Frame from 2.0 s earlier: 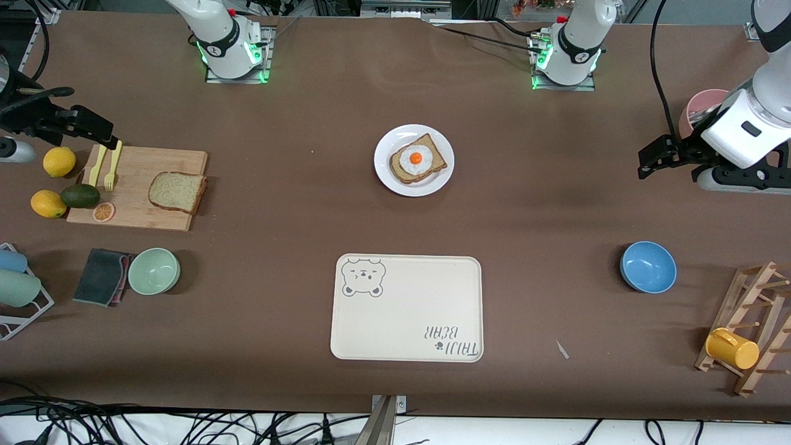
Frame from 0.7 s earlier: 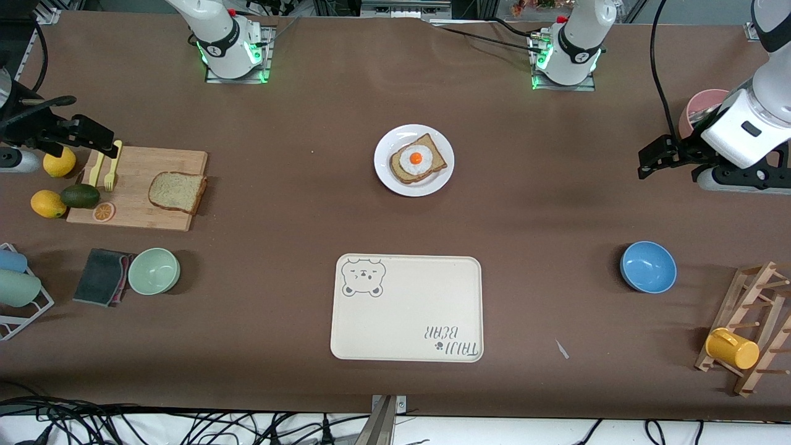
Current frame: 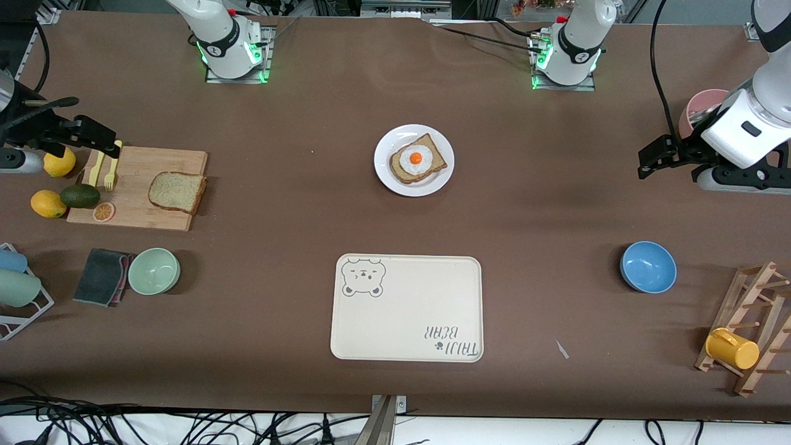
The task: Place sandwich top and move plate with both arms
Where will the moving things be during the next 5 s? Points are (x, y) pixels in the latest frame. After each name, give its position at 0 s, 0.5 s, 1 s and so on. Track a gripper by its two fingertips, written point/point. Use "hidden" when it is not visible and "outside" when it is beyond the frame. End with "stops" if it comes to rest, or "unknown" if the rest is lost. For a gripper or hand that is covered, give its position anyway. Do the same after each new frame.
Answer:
plain bread slice: (177, 192) (177, 192) (177, 192) (177, 192) hidden (177, 192) (177, 192) (177, 192) (176, 191) (184, 190) (241, 188)
robot's right gripper: (66, 153)/(116, 153) (81, 155)/(130, 154) (118, 176)/(165, 177) (169, 177)/(210, 185) (182, 178)/(214, 188) (185, 186)/(208, 195) (191, 187)/(208, 195) (193, 187)/(208, 194) (190, 185)/(203, 191) (200, 186)/(204, 187) (252, 176)/(254, 177)

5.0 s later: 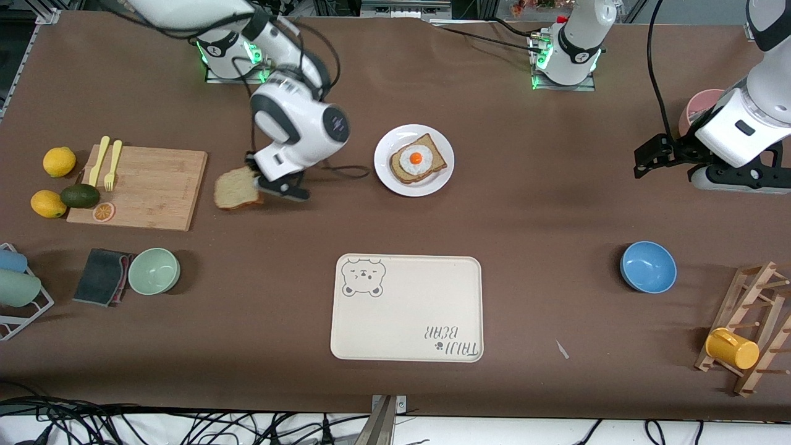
plain bread slice: (241, 188) (304, 185) (371, 177) (394, 168) (408, 160) stops
robot's left gripper: (636, 173)/(686, 177) (636, 173)/(686, 177) (636, 173)/(685, 177) (636, 173)/(685, 177) (636, 173)/(685, 177) (636, 173)/(685, 177) (636, 173)/(685, 177) (636, 173)/(685, 177) (639, 173)/(689, 177) (615, 164)/(661, 169) (529, 161)/(564, 171)
robot's right gripper: (252, 176)/(254, 177) (319, 163)/(322, 163) (384, 158)/(386, 158) (419, 137)/(421, 137) (421, 143)/(423, 143) (418, 135)/(420, 135) (418, 138)/(422, 137) (412, 136)/(436, 134) (366, 130)/(405, 129) (259, 140)/(304, 148) (142, 155)/(190, 163)

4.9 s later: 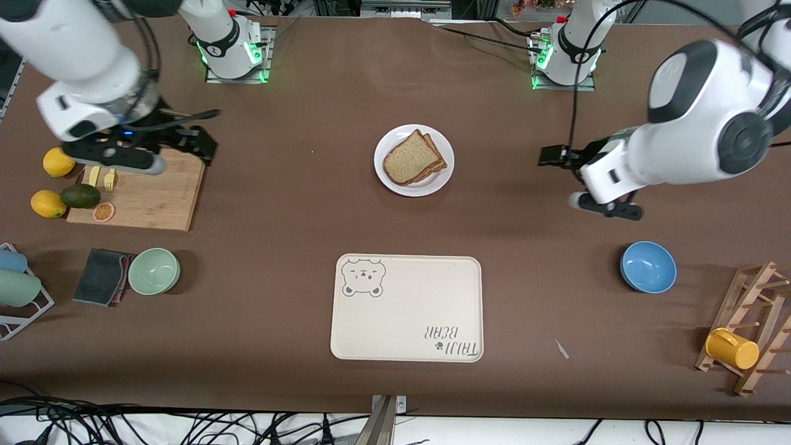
plain bread slice: (412, 158) (412, 158) (412, 158) (412, 158) (412, 158) (412, 158) (412, 158) (411, 158) (409, 156) (409, 159) (406, 177)
white round plate: (414, 159) (414, 159) (414, 159) (414, 159) (414, 159) (414, 159) (414, 159) (414, 159) (413, 159) (413, 162) (409, 180)
bread slice with egg: (418, 159) (418, 159) (418, 159) (418, 159) (418, 159) (418, 159) (418, 159) (418, 159) (417, 159) (417, 162) (413, 179)
robot's left gripper: (541, 160)/(578, 170) (492, 168)/(518, 184) (459, 182)/(477, 200) (448, 182)/(459, 196) (437, 183)/(446, 195) (433, 179)/(440, 188) (434, 177)/(438, 184) (435, 178)/(437, 182) (435, 178)/(436, 179) (436, 179)/(436, 180) (438, 196)/(439, 197)
robot's right gripper: (158, 153)/(205, 162) (72, 155)/(118, 163) (56, 140)/(104, 147) (54, 140)/(102, 147) (52, 141)/(100, 147) (54, 143)/(103, 149) (56, 143)/(105, 148) (60, 143)/(109, 148) (62, 145)/(111, 150) (69, 145)/(119, 148) (70, 144)/(119, 148)

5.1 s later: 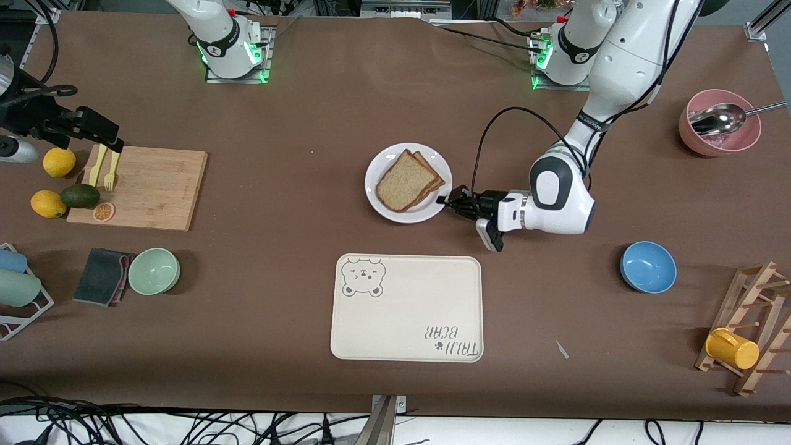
plain bread slice: (405, 180) (399, 222) (409, 278) (413, 302) (416, 307) stops
white round plate: (408, 183) (401, 222) (410, 274) (413, 297) (415, 302) stops
bread slice with egg: (413, 182) (406, 219) (415, 271) (418, 293) (419, 299) stops
robot's left gripper: (437, 200)/(437, 201) (436, 236)/(436, 236) (446, 282)/(447, 282) (451, 302)/(452, 302) (450, 306)/(451, 306) (450, 305)/(451, 305) (449, 307)/(459, 308) (457, 313)/(471, 316) (475, 304)/(493, 313) (519, 275)/(546, 290) (573, 231)/(612, 248)

